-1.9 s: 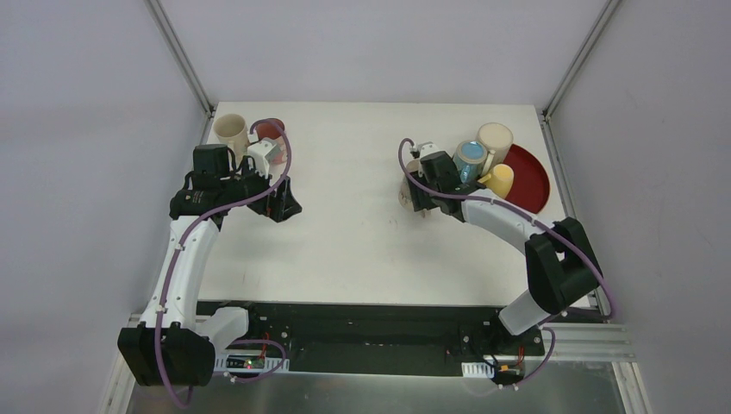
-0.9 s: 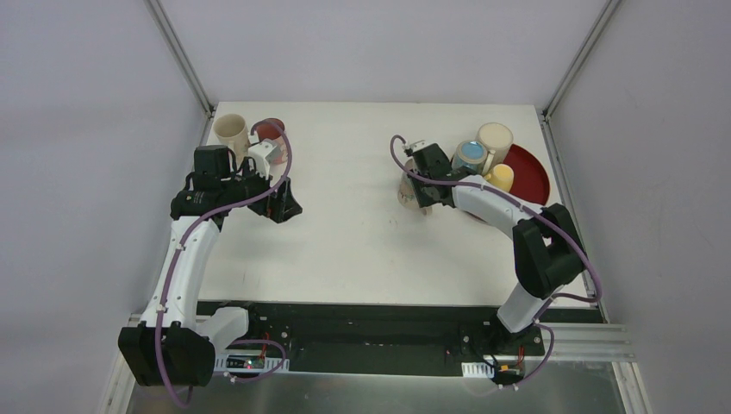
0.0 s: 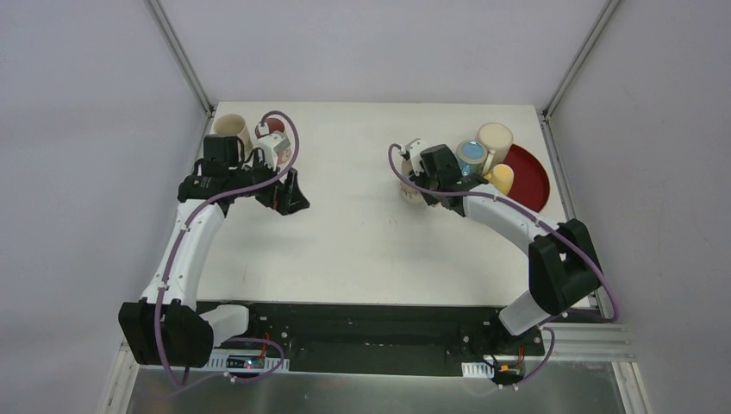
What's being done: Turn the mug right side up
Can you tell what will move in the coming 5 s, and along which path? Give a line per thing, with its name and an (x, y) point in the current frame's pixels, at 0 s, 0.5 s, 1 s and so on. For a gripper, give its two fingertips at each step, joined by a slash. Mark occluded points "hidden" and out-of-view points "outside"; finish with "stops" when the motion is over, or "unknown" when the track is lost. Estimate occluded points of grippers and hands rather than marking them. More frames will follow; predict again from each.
tall cream mug with coral pattern: (413, 178) (408, 141) (425, 123) (438, 107) (418, 109) (400, 117) (395, 117) (393, 117) stops
robot's left gripper: (288, 187)/(310, 202) (315, 172)/(331, 189) (357, 160)/(366, 176) (376, 153)/(379, 153) (395, 157)/(394, 155) (397, 157)/(396, 153) (396, 157)/(395, 153) (391, 152)/(390, 149) stops
robot's right gripper: (426, 192)/(431, 188) (422, 164)/(427, 161) (456, 115)/(462, 116) (438, 125)/(440, 127) (422, 119)/(423, 122) (398, 136)/(399, 138) (391, 138)/(392, 140) (383, 140)/(384, 142) stops

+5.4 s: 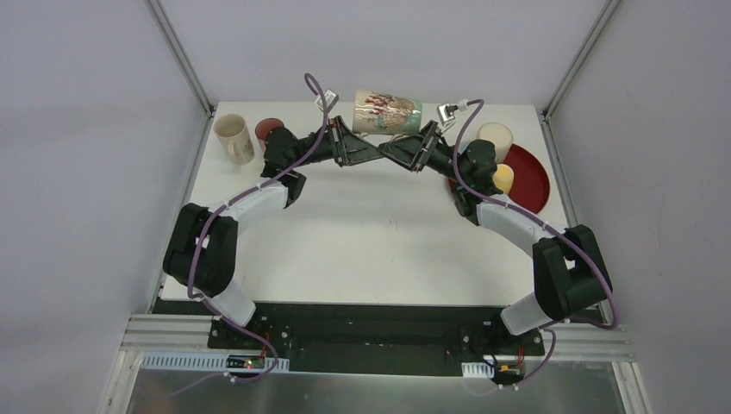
tall cream mug with coral pattern: (387, 116) (365, 109) (350, 113) (338, 124) (328, 139) (319, 162) (322, 180) (346, 189) (355, 204) (361, 217) (360, 219)
robot's left gripper: (382, 149)/(382, 149) (366, 141)/(366, 140) (349, 149)/(351, 148) (335, 155)/(339, 155) (315, 158)/(320, 159) (312, 164)/(317, 165) (319, 155)/(324, 156) (343, 174)/(346, 176) (366, 195)/(366, 198) (370, 202)/(370, 205) (371, 205)/(371, 207)
robot's right gripper: (378, 146)/(380, 151) (386, 150)/(387, 150) (397, 180)/(407, 172) (410, 196)/(425, 182) (413, 202)/(430, 188) (415, 203)/(433, 189) (413, 200)/(430, 189) (412, 210)/(426, 194) (413, 226)/(415, 197) (402, 229)/(400, 201) (387, 229)/(384, 208)

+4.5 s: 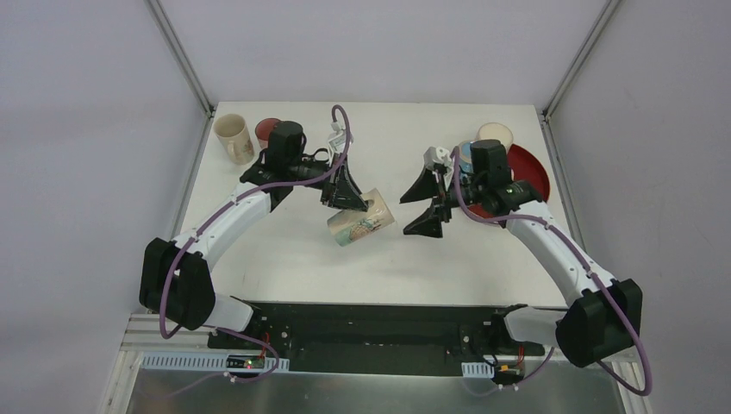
tall cream mug with coral pattern: (361, 217) (360, 219) (360, 220) (367, 222) (382, 227) (392, 222) (401, 217) (408, 213) stops
robot's left gripper: (370, 202)/(370, 205) (371, 205)/(371, 207) (371, 205)/(371, 207) (371, 205)/(370, 209) (364, 198)/(369, 212) (358, 196)/(364, 216) (354, 199)/(360, 222) (353, 199)/(359, 223) (359, 192)/(369, 214) (382, 200)/(394, 225) (384, 201)/(396, 224)
robot's right gripper: (403, 231)/(400, 202) (387, 228)/(385, 207) (376, 229)/(375, 220) (379, 223)/(379, 222) (395, 236)/(396, 234) (403, 223)/(404, 222) (402, 220)/(404, 218) (395, 226)/(406, 208) (413, 204)/(434, 178) (461, 193)/(493, 178) (469, 193)/(502, 183)

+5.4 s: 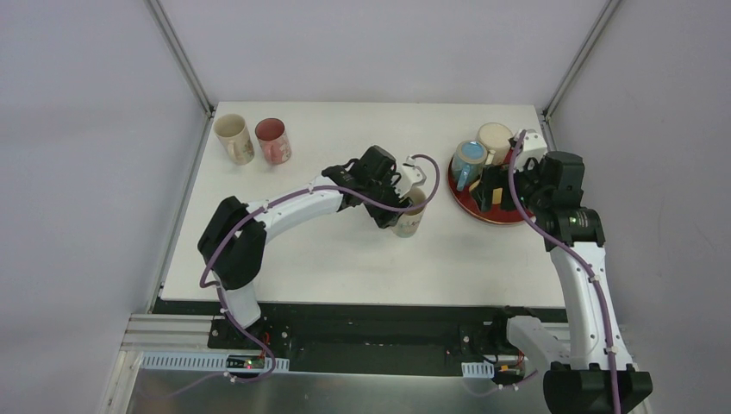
tall cream mug with coral pattern: (408, 213) (411, 210) (397, 199) (361, 173) (331, 158) (316, 148) (315, 140) (313, 137) stops
robot's left gripper: (387, 207)/(396, 223) (391, 213)/(394, 218) (387, 206)/(390, 211) (352, 179)/(356, 183) (317, 163)/(322, 165) (306, 154)/(311, 156) (307, 148)/(313, 149) (305, 146)/(310, 147) (303, 146)/(312, 147) (293, 144)/(322, 148) (292, 135)/(323, 139)

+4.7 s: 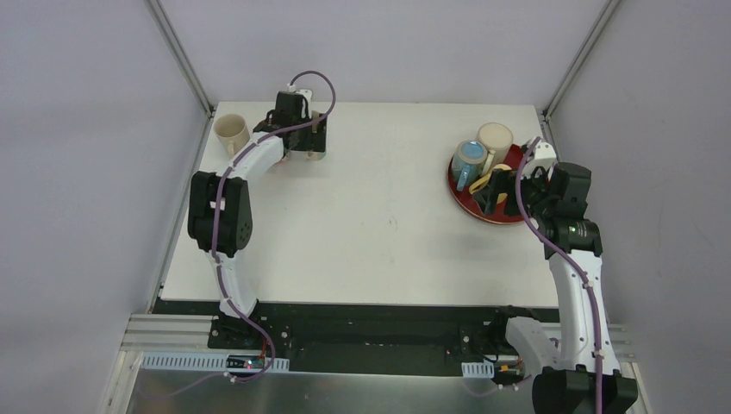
robot's left gripper: (292, 142)/(322, 145) (296, 133)/(327, 139) (306, 149)/(334, 167) (301, 163)/(327, 185) (311, 175)/(335, 198) (327, 178)/(349, 201) (366, 158)/(390, 178) (407, 159)/(434, 175) (441, 168)/(467, 185) (447, 169)/(466, 181) (457, 166)/(468, 174)
robot's right gripper: (475, 194)/(505, 190) (476, 191)/(507, 191) (487, 186)/(519, 191) (494, 177)/(527, 184) (484, 169)/(516, 176) (486, 173)/(518, 178) (492, 180)/(524, 185) (493, 184)/(526, 190) (517, 192)/(550, 203) stops

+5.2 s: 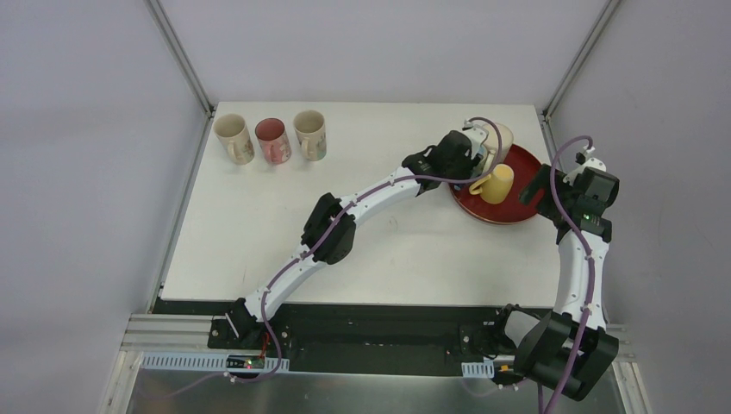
blue mug: (471, 162) (472, 162) (472, 164) (473, 164) (472, 161) (472, 158) (470, 152) (464, 139) (440, 111) stops
robot's left gripper: (456, 168)/(468, 176) (461, 171)/(466, 176) (459, 167)/(469, 175) (460, 168)/(463, 171) (459, 166)/(463, 170) (458, 161)/(462, 165) (455, 157)/(460, 161) (453, 136)/(457, 140) (429, 114)/(434, 116) (434, 119)/(439, 120) (428, 117)/(433, 117)
robot's right gripper: (522, 192)/(552, 207) (522, 192)/(551, 207) (523, 192)/(552, 207) (523, 192)/(552, 208) (522, 193)/(551, 209) (523, 192)/(551, 208) (521, 191)/(549, 207) (517, 190)/(544, 206) (502, 176)/(520, 190) (492, 143)/(497, 158) (462, 140)/(461, 156)

